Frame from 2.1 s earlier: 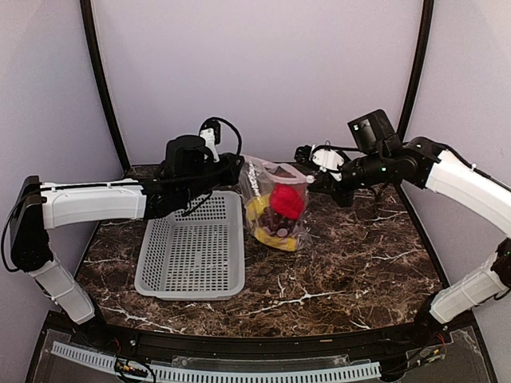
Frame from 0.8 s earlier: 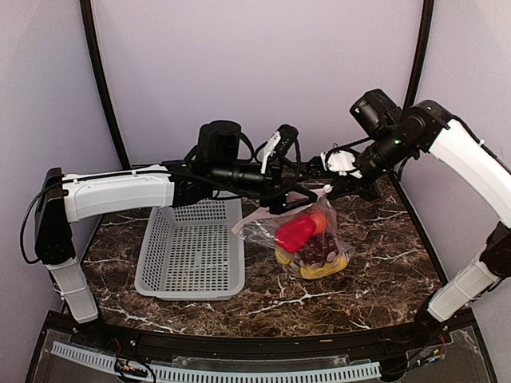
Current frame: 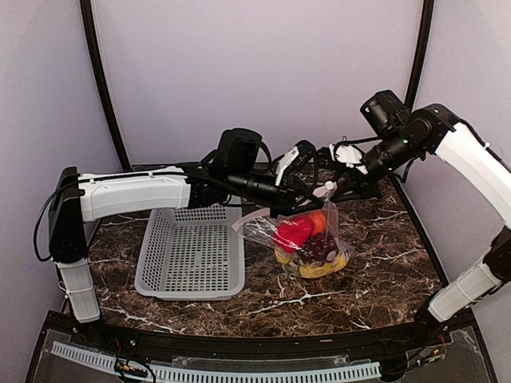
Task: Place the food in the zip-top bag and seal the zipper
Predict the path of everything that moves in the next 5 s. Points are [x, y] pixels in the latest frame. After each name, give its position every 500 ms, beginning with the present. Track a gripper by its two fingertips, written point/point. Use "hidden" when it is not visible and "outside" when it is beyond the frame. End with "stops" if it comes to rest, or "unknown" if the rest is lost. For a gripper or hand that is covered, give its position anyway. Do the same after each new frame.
clear zip-top bag of toy food: [301, 232] [302, 232] [302, 231] [302, 231] [304, 230] [304, 231] [317, 223] [333, 212] [345, 204] [349, 198] [355, 191]
robot's left gripper: [321, 203]/[322, 206] [323, 199]/[323, 200] [322, 197]/[322, 198] [322, 195]/[323, 199] [324, 175]/[329, 186] [330, 179]/[333, 185] [332, 180]/[332, 181] [311, 187]/[312, 188] [292, 199]/[293, 200] [289, 197]/[290, 198] [279, 201]/[288, 210]
robot's right gripper: [333, 200]/[331, 190] [337, 198]/[335, 189] [338, 190]/[337, 186] [335, 188]/[335, 187] [337, 186]/[337, 185] [335, 187]/[335, 187] [337, 184]/[337, 184] [369, 163]/[369, 162] [384, 155]/[384, 155] [384, 155]/[384, 155] [386, 152]/[386, 151]

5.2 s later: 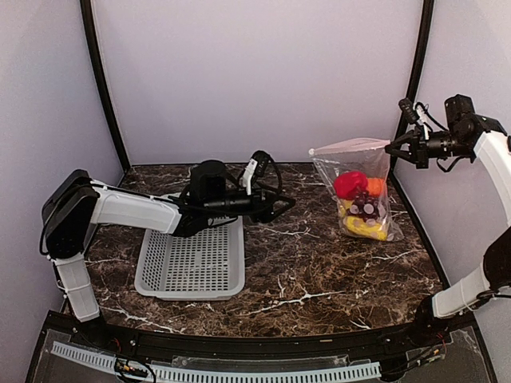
clear zip-top bag of toy food: [357, 188] [350, 197] [349, 200] [329, 229] [327, 231] [320, 220] [319, 218] [320, 219] [321, 221] stops
robot's left gripper: [284, 195]/[294, 203] [290, 182]/[300, 188] [298, 192]/[299, 192] [299, 191]/[299, 191] [300, 190]/[301, 190] [293, 179]/[294, 180] [290, 178]/[294, 180] [285, 165]/[293, 173] [287, 179]/[290, 187] [289, 183]/[290, 183] [290, 184]/[290, 184]
robot's right gripper: [386, 149]/[386, 149] [381, 153]/[381, 152] [380, 156]/[380, 156] [365, 161]/[368, 148] [315, 168]/[317, 154] [300, 181]/[304, 168] [304, 172]/[304, 172] [307, 178]/[307, 177] [307, 180]/[307, 180] [307, 183]/[307, 180] [290, 181]/[290, 173]

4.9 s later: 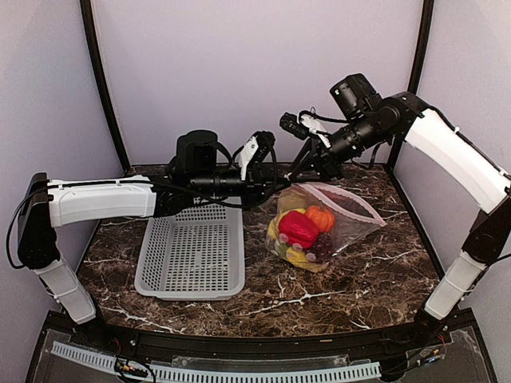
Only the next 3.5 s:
clear zip-top bag of toy food: [320, 223] [320, 223] [317, 216] [317, 206] [317, 196] [318, 186] [325, 218] [328, 235]
robot's left gripper: [290, 183]/[290, 184] [290, 184]/[290, 185] [281, 179]/[281, 179] [273, 176]/[273, 176] [275, 173]/[275, 173] [275, 155]/[277, 156] [248, 165]/[261, 185] unknown
robot's right gripper: [291, 180]/[292, 171] [290, 178]/[290, 176] [323, 181]/[324, 180] [370, 186]/[371, 184] [372, 183]/[372, 181] [363, 152]/[364, 151] [369, 175]/[376, 155] unknown

